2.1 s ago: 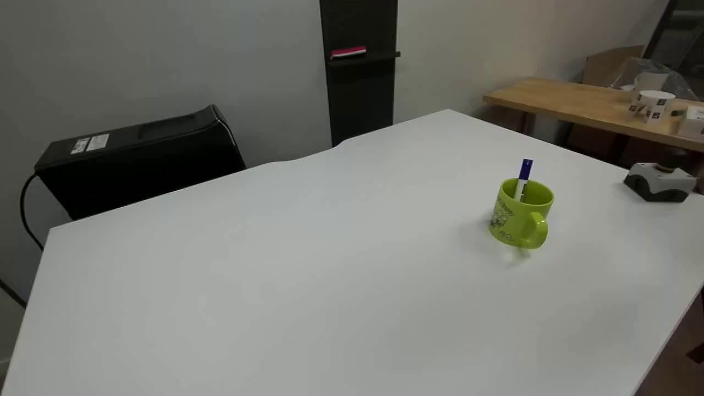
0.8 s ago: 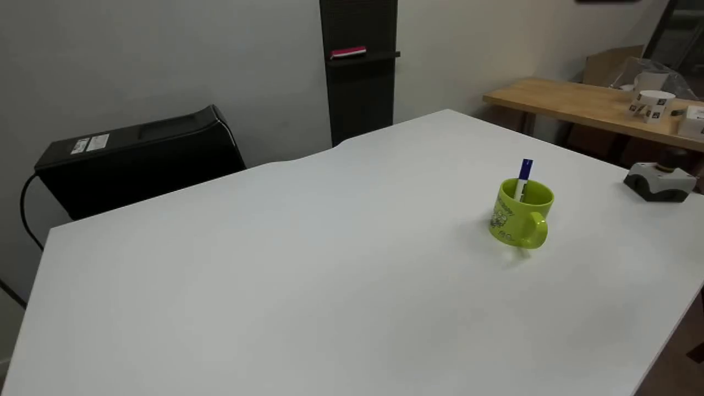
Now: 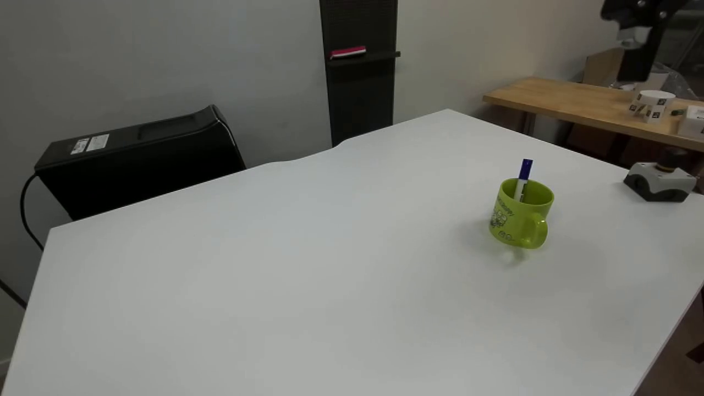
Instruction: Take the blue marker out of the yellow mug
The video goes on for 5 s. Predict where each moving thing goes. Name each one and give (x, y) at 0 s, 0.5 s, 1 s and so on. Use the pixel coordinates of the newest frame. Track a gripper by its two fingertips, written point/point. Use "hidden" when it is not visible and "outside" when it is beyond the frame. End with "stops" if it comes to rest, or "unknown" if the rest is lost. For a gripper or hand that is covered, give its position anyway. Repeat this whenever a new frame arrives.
gripper: outside/(635, 80) outside/(624, 91) (659, 110)/(579, 101) (605, 119)/(537, 113) (579, 127)/(517, 123) (569, 133)/(510, 129) (569, 133)/(510, 129) (567, 147)/(509, 145) (560, 160)/(504, 157) (553, 165)/(499, 163) (547, 167)/(501, 166)

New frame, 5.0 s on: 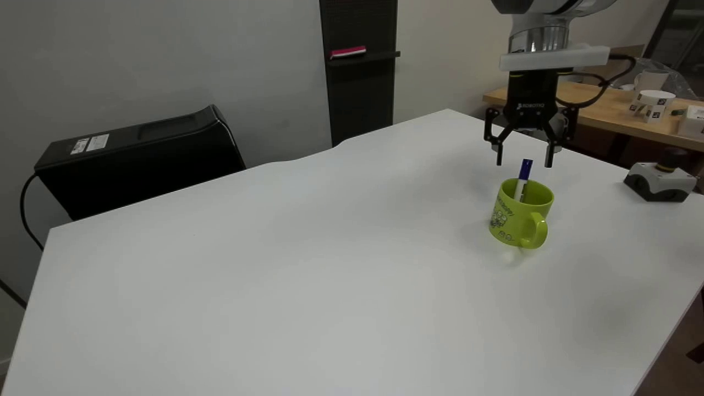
white marker with blue cap: (519, 195) (519, 194) (520, 187) (500, 161) (485, 135) (460, 133) (421, 155) (403, 165) (399, 167) (396, 172) (399, 190)
yellow-green mug: (520, 213) (520, 213) (521, 213) (512, 211) (504, 208) stops
gripper: (547, 167)/(501, 166) (532, 171)/(513, 170) (527, 164)/(517, 163) (507, 135)/(497, 135) (493, 108)/(483, 108) (469, 98)/(459, 98) (428, 131)/(418, 131) (397, 148)/(389, 147) (402, 154)/(394, 153) (404, 160)/(396, 159) (415, 167)/(396, 164)

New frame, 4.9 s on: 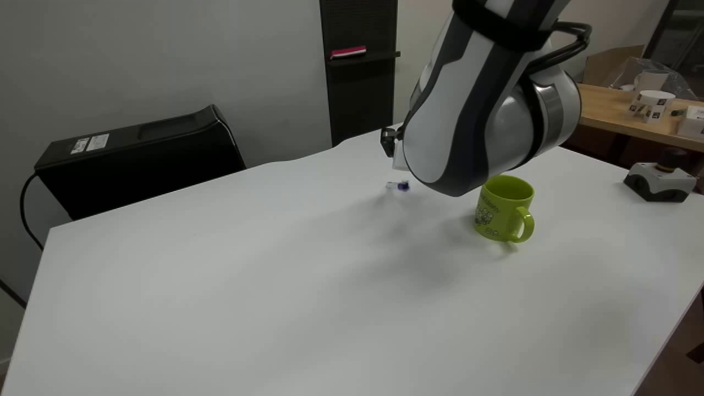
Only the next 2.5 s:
white marker with blue cap: (398, 186) (402, 202) stops
gripper: (411, 166)/(397, 164) (430, 176)/(395, 172) (440, 169)/(396, 165) (453, 162)/(406, 166) (490, 158)/(438, 173) (514, 154)/(466, 178)

